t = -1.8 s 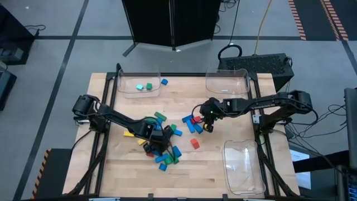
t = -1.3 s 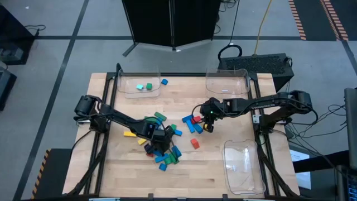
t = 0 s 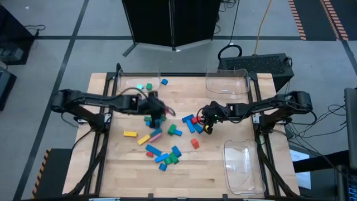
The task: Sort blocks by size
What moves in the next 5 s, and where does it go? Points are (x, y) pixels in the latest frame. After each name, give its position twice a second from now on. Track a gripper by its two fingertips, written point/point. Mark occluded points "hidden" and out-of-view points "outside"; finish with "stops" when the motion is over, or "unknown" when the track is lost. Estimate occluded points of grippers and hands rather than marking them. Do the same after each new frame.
small red cube: (166, 111) (149, 84) (140, 79) hidden hidden hidden hidden (133, 86) hidden (133, 86) (133, 86)
robot's left gripper: (164, 106)/(165, 112) (145, 83)/(149, 87) (137, 77)/(141, 79) (135, 81)/(139, 82) (134, 84)/(138, 86) (133, 85)/(137, 87) (131, 84)/(138, 87) (134, 78)/(141, 83) (147, 90)/(153, 97) (154, 109)/(157, 117) (156, 115)/(159, 123)

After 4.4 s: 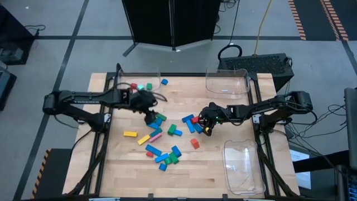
long green block: (160, 116) (160, 116) hidden hidden (162, 104) stops
long blue block: (152, 125) hidden (152, 125) (150, 127) (147, 129) stops
robot's left gripper: (154, 106)/(158, 113) (155, 115)/(158, 123) (157, 115)/(162, 122) (157, 115)/(161, 121) (155, 119)/(157, 122) (152, 118)/(153, 120) (149, 119)/(153, 124) (147, 122)/(152, 127) stops

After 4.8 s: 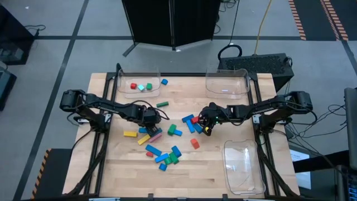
robot's left gripper: (149, 121)/(152, 125) (149, 120)/(151, 123) (152, 108)/(155, 112) (149, 89)/(151, 92) (141, 76)/(144, 78) (139, 76)/(142, 78) (139, 77)/(142, 79) (141, 78)/(145, 81) (140, 77)/(145, 80) (145, 76)/(149, 81) (152, 107)/(154, 114)

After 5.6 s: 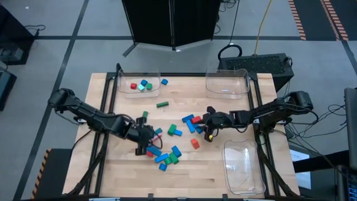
small red cube: (150, 154) (150, 154) hidden hidden hidden hidden hidden hidden (156, 117) hidden hidden
robot's left gripper: (152, 134)/(152, 142) (150, 143)/(148, 151) (151, 151)/(149, 159) (152, 153)/(149, 160) (152, 152)/(151, 157) (152, 153)/(151, 157) (157, 155)/(156, 159) (158, 138)/(158, 142) (157, 106)/(158, 110) (146, 79)/(149, 82) (137, 73)/(140, 75)
robot's right gripper: (195, 127)/(196, 124) (194, 129)/(194, 125) (187, 140)/(187, 136) (182, 144)/(181, 140) (183, 141)/(183, 138) (183, 141)/(183, 138) (183, 141)/(183, 137) (183, 140)/(183, 137) (183, 140)/(183, 137) (183, 138)/(183, 135) (183, 138)/(183, 134)

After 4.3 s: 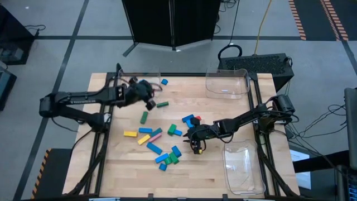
robot's left gripper: (151, 87)/(154, 90) (137, 72)/(140, 74) (138, 78)/(141, 79) (134, 85)/(137, 86) (132, 83)/(137, 85) (135, 75)/(140, 77) (149, 88)/(153, 93) (159, 109)/(162, 115) (164, 123)/(166, 129) (166, 139)/(166, 146) (167, 152)/(165, 159)

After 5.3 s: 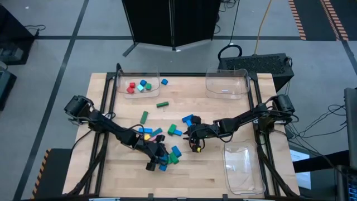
long blue block: hidden hidden (155, 149) (154, 147) hidden hidden hidden (144, 143) (144, 143) (143, 143) (129, 147)
small green cube: (168, 161) (168, 161) (168, 161) (165, 157) (163, 145) (161, 141) (162, 143) hidden hidden hidden hidden
long blue block: (162, 158) (162, 158) hidden hidden hidden hidden hidden hidden hidden (155, 151) (155, 151)
robot's left gripper: (169, 155)/(167, 162) (170, 157)/(168, 164) (168, 158)/(167, 164) (164, 151)/(164, 158) (162, 142)/(162, 149) (163, 138)/(164, 144) (160, 140)/(160, 146) (165, 143)/(165, 150) (163, 137)/(161, 143) (169, 138)/(162, 145) (168, 140)/(160, 145)

